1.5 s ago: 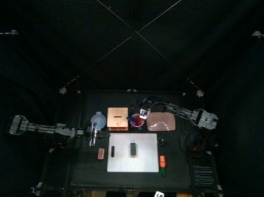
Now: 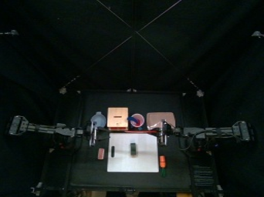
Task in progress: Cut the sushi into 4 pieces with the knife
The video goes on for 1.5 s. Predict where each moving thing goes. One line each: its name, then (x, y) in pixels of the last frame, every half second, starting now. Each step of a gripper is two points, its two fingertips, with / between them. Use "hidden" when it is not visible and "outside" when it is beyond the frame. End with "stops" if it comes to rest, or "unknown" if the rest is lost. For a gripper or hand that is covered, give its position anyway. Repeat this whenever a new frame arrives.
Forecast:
red plastic knife: (139, 132) (134, 137) stops
left gripper: (111, 137)/(111, 132) (118, 142)/(118, 130) (125, 145)/(125, 134) (125, 141)/(125, 136)
right gripper: (146, 131)/(146, 133) (140, 136)/(140, 137) stops

